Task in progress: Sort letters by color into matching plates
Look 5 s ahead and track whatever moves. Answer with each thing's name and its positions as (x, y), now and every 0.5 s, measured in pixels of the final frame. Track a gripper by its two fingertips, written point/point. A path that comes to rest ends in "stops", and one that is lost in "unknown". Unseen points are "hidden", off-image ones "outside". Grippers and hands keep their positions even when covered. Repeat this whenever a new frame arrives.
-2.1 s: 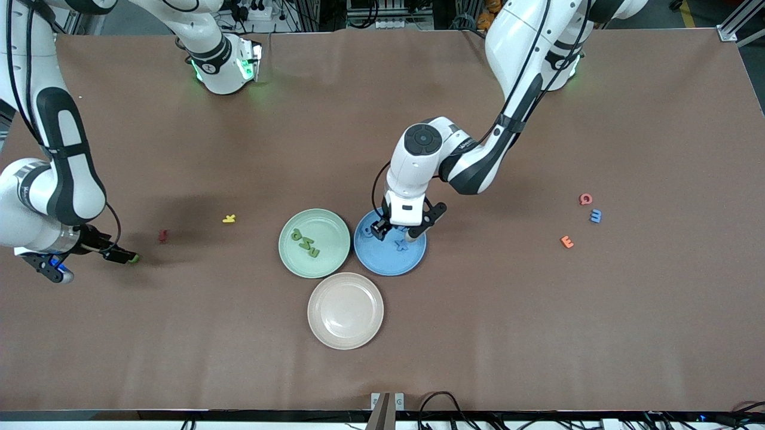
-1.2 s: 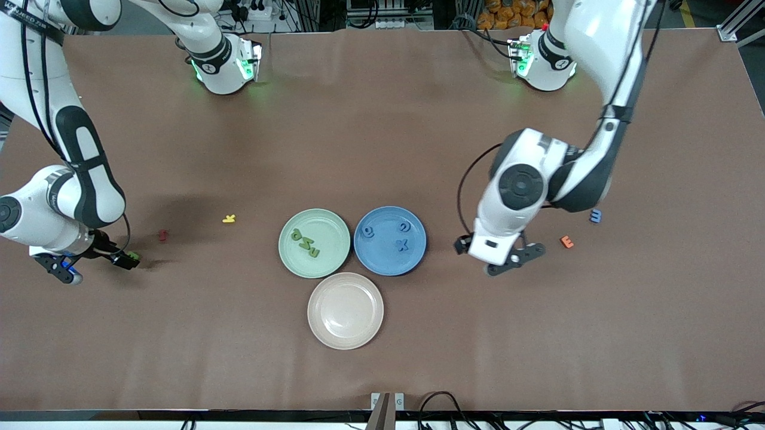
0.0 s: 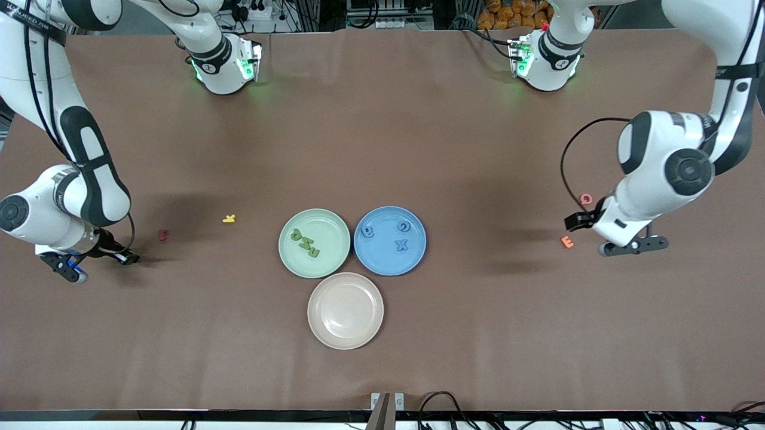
green letter: (134, 257) (145, 260) (170, 266) (205, 263) (249, 254) (283, 243) (312, 238) (319, 242) stops
robot's left gripper: (573, 228)/(609, 223) (591, 216)/(626, 216) (583, 208)/(617, 212) (589, 209)/(622, 215) (590, 213)/(622, 219) (591, 218)/(623, 224) (589, 218)/(620, 224) (588, 217)/(619, 223) (591, 218)/(612, 222) (597, 220)/(605, 221) (593, 226)/(602, 227)
robot's right gripper: (127, 252)/(136, 259) (132, 255)/(141, 260) (161, 270)/(172, 271) (196, 270)/(207, 269) (238, 263)/(249, 260) (270, 255)/(281, 250) (300, 243)/(311, 237) (266, 256)/(297, 242) (193, 277)/(226, 261) (140, 279)/(175, 266) (110, 260)/(149, 254)

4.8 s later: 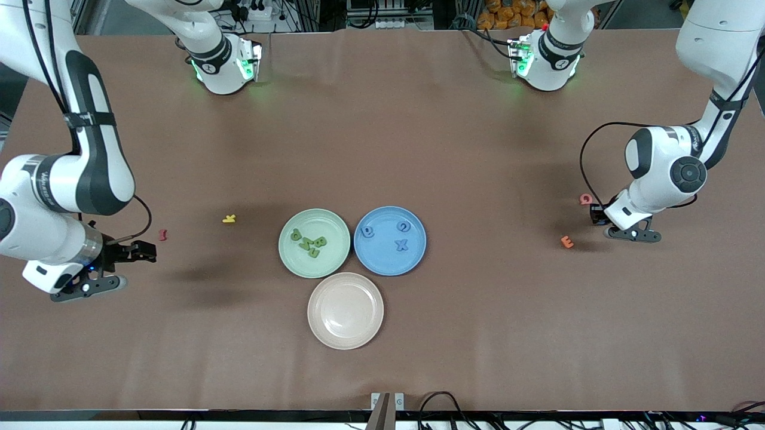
robot's left gripper: (596, 221)/(605, 222) (584, 234)/(594, 234) (556, 237)/(566, 237) (515, 231)/(525, 230) (480, 225)/(489, 223) (458, 227)/(467, 225) (432, 219)/(441, 218) (411, 218)/(420, 216) (389, 217)/(398, 215) (384, 222)/(409, 215) (431, 237)/(463, 228)
robot's right gripper: (115, 268)/(153, 259) (99, 243)/(140, 241) (85, 208)/(130, 210) (53, 167)/(104, 170) (54, 160)/(102, 168) (52, 163)/(100, 172) (51, 167)/(99, 176) (53, 173)/(102, 180) (50, 180)/(101, 183) stops

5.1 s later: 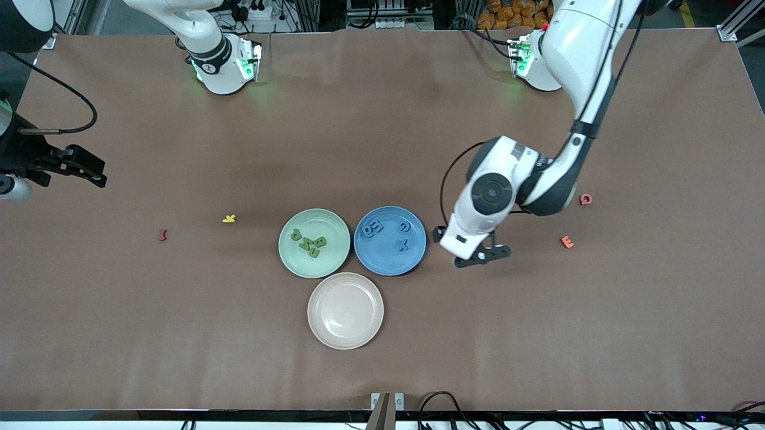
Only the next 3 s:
robot's left gripper: (442, 239)/(475, 231) (494, 235)/(528, 230) (532, 211)/(567, 208) (564, 192)/(600, 188) (604, 202)/(645, 194) (616, 176)/(660, 169) (639, 164)/(688, 162)

